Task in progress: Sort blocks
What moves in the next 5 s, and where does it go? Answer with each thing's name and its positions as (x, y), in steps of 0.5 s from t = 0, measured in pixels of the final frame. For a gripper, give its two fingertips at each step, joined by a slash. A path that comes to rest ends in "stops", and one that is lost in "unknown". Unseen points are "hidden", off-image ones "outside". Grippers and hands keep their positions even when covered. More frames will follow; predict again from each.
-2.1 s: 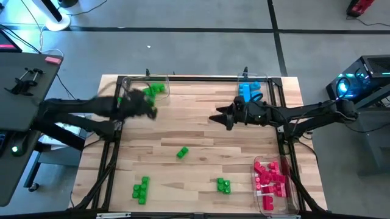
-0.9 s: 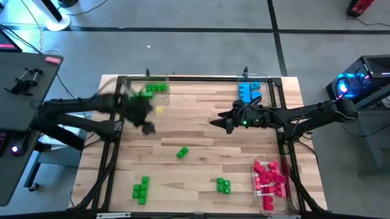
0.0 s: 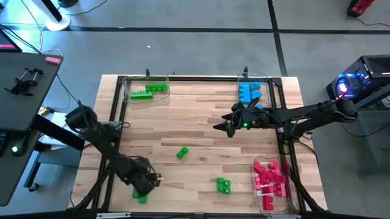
long green block: (144, 190) (150, 181) (147, 95) (145, 93) (143, 92) stops
small green block: (136, 191) (136, 191) (136, 191) (136, 191) (136, 191) hidden hidden hidden (144, 185) hidden (151, 170)
robot's left gripper: (142, 181)/(152, 182) (153, 165)/(156, 166) (143, 82)/(147, 83) (145, 76)/(151, 80) (146, 111)/(154, 117) (128, 178)/(138, 182) (133, 190)/(144, 193) (146, 178)/(148, 179) (153, 146)/(156, 149) (142, 187)/(149, 193) (148, 176)/(156, 183)
robot's right gripper: (217, 124)/(221, 118) (218, 125)/(222, 119) (213, 120)/(217, 116) (213, 114)/(218, 111) (215, 117)/(220, 113) (218, 120)/(223, 115) (218, 119)/(224, 113) (219, 119)/(224, 114) (219, 122)/(225, 117) (221, 124)/(227, 119) (221, 124)/(227, 119)

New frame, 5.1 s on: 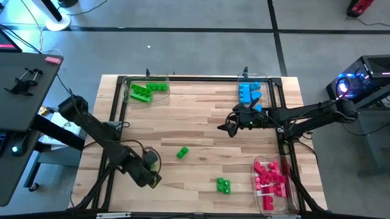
small green block: (151, 170) hidden hidden hidden (152, 86) (156, 91) (160, 98) (161, 98) (161, 98) (161, 98) hidden
small green block: (182, 153) (182, 153) (182, 153) (182, 153) (182, 153) (182, 153) (182, 153) (181, 152) (177, 152) (174, 151) hidden
robot's left gripper: (151, 173)/(157, 180) (146, 158)/(153, 165) (146, 161)/(154, 167) (156, 156)/(158, 159) (153, 78)/(157, 81) (152, 80)/(159, 83) (170, 107)/(175, 113) (183, 144)/(187, 153) (180, 144)/(185, 152) (175, 146)/(181, 153) (168, 148)/(171, 153)

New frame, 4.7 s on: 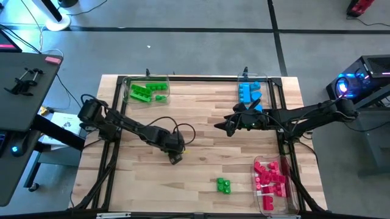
small green block: hidden hidden (171, 98) (164, 93) (161, 91) stops
small green block: (220, 184) (220, 184) (220, 184) (220, 184) (220, 184) (220, 184) (220, 185) (220, 186) (215, 178) (206, 164) (197, 150)
robot's left gripper: (173, 148)/(176, 154) (171, 147)/(173, 152) (162, 88)/(166, 92) (150, 83)/(157, 86) (175, 113)/(179, 119) (179, 131)/(182, 136) (178, 130)/(181, 134) (178, 130)/(181, 135) (178, 131)/(181, 135) (174, 139)/(175, 144) (171, 129)/(173, 134)
robot's right gripper: (218, 123)/(223, 118) (219, 121)/(224, 117) (219, 121)/(224, 117) (219, 120)/(225, 116) (216, 135)/(220, 132) (226, 180)/(229, 173) (223, 180)/(222, 180) (222, 182)/(222, 182) (214, 174)/(214, 174) (196, 145)/(196, 145) (201, 153)/(201, 153)

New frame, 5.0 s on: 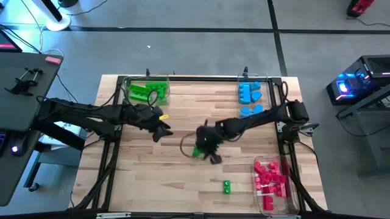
robot's left gripper: (171, 129)/(173, 134) (171, 130)/(174, 134) (173, 131)/(176, 135) (177, 137)/(180, 142) (190, 137)/(195, 143) (190, 143)/(195, 149) (188, 143)/(189, 146) (156, 86)/(159, 89) (146, 86)/(153, 89) (179, 112)/(182, 117) (188, 129)/(191, 136)
robot's right gripper: (201, 153)/(201, 153) (196, 159)/(196, 159) (180, 137)/(180, 137) (208, 114)/(208, 114) (226, 121)/(226, 121) (224, 127)/(224, 127) (224, 126)/(224, 126) (220, 125)/(220, 125) (217, 125)/(217, 125) (227, 173)/(227, 173) (236, 186)/(236, 186)

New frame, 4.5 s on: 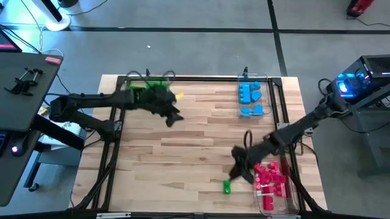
rounded green block: (227, 187) hidden hidden hidden hidden (208, 145) (196, 147) (196, 146) (196, 141) (189, 125) (173, 107)
robot's left gripper: (179, 112)/(182, 117) (188, 129)/(191, 136) (185, 132)/(188, 139) (177, 126)/(180, 134) (179, 123)/(182, 131) (183, 124)/(186, 132) (182, 134)/(184, 142) (196, 141)/(197, 151) (195, 142)/(196, 151) (185, 122)/(186, 125) (144, 85)/(149, 88)
robot's right gripper: (227, 173)/(227, 173) (236, 186)/(236, 186) (223, 188)/(223, 188) (204, 150)/(204, 150) (217, 156)/(217, 156) (220, 138)/(220, 138) (203, 135)/(203, 135) (227, 126)/(227, 126) (233, 131)/(233, 131) (231, 129)/(231, 129) (229, 130)/(229, 130)

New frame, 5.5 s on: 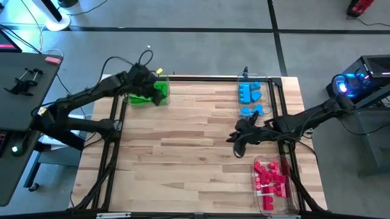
robot's left gripper: (160, 93)/(165, 96) (161, 113)/(160, 116) (155, 116)/(155, 116) (155, 116)/(155, 116) (155, 116)/(155, 116) (155, 116)/(155, 116) (149, 113)/(149, 114) stops
robot's right gripper: (229, 136)/(229, 136) (230, 133)/(230, 133) (235, 139)/(235, 139) (232, 132)/(232, 132) (240, 129)/(240, 129) (240, 131)/(240, 131) (246, 128)/(246, 128) stops

